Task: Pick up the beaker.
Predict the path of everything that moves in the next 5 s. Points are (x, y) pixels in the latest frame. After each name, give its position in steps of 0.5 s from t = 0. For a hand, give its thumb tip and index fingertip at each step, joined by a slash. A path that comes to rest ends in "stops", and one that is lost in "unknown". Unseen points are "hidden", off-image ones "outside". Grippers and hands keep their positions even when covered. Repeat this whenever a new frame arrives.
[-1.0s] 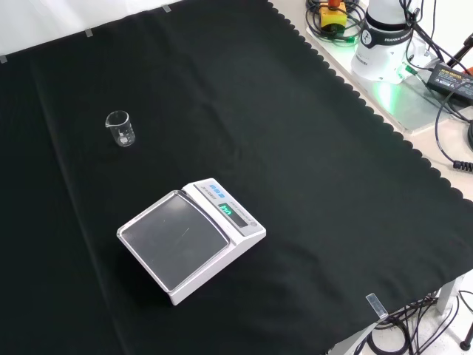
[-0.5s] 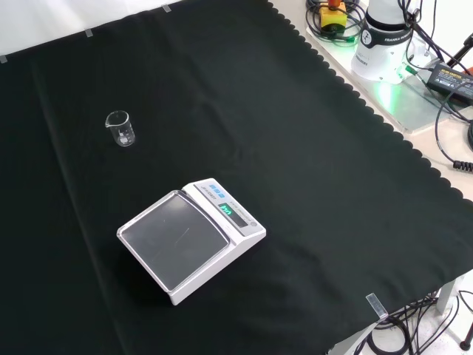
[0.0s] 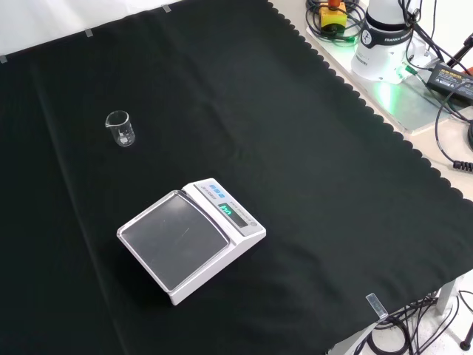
white five-fingered robot hand: outside outside outside (112, 90)/(64, 70) (117, 101)/(72, 81) (122, 115)/(82, 95) (126, 126)/(90, 107) (126, 128)/(91, 110) (128, 133)/(96, 117) (127, 135)/(101, 119) (128, 133)/(104, 117)

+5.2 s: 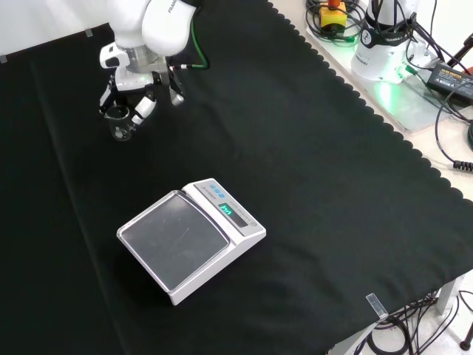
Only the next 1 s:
small glass beaker: (120, 123) (109, 89) (117, 40)
white five-fingered robot hand: (129, 131)/(104, 115) (120, 94)/(89, 81) (130, 43)/(93, 35)

